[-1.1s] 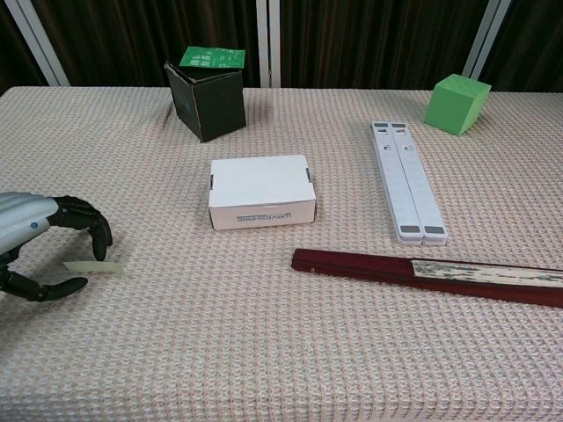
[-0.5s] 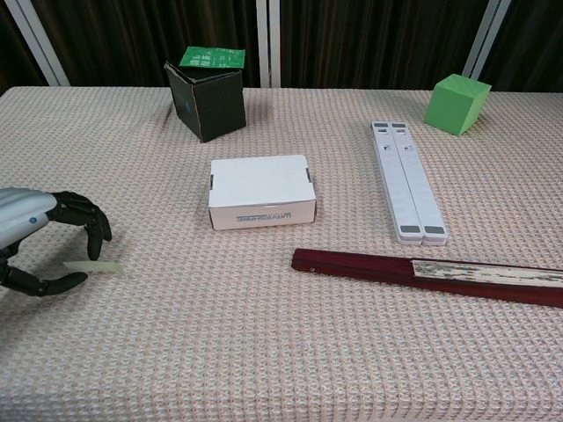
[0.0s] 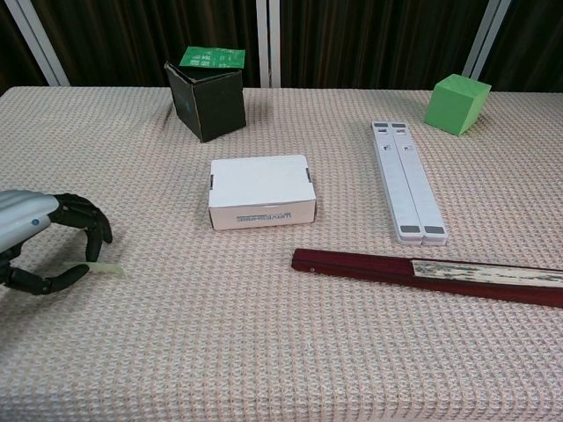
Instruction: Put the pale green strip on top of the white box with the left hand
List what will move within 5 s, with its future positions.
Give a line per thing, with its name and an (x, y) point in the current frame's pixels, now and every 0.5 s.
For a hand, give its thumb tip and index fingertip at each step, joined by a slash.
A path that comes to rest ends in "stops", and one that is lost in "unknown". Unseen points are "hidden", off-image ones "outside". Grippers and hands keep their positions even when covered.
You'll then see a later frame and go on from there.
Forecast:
pale green strip: (94, 267) (86, 244) (162, 180) (225, 174) (244, 172) (248, 172) stops
left robot hand: (88, 267)/(91, 260) (80, 238)/(82, 235) (154, 175)/(157, 171) (216, 167)/(219, 163) (236, 164)/(238, 161) (240, 164)/(244, 160) (244, 159)/(252, 148) (223, 180)/(245, 128) (205, 218)/(244, 115) (245, 226)/(277, 128) (256, 230)/(287, 135)

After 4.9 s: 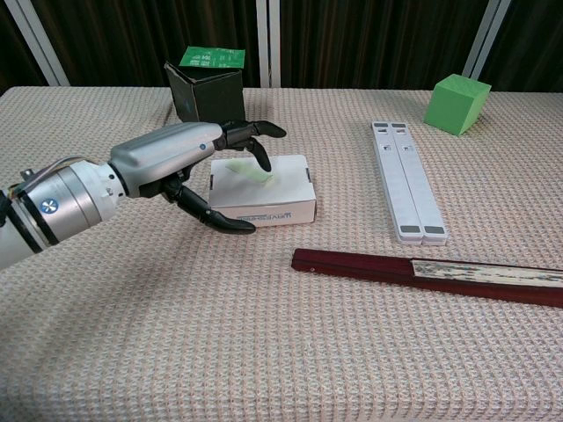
left robot hand: (255, 229)/(286, 134) (260, 235)/(290, 142) (262, 235)/(293, 141) (263, 239)/(296, 144) (261, 244)/(295, 149) (263, 241)/(295, 149) (264, 240)/(295, 149) (264, 239)/(296, 145) (262, 243)/(296, 147) (263, 233)/(295, 136) (266, 237)/(298, 144)

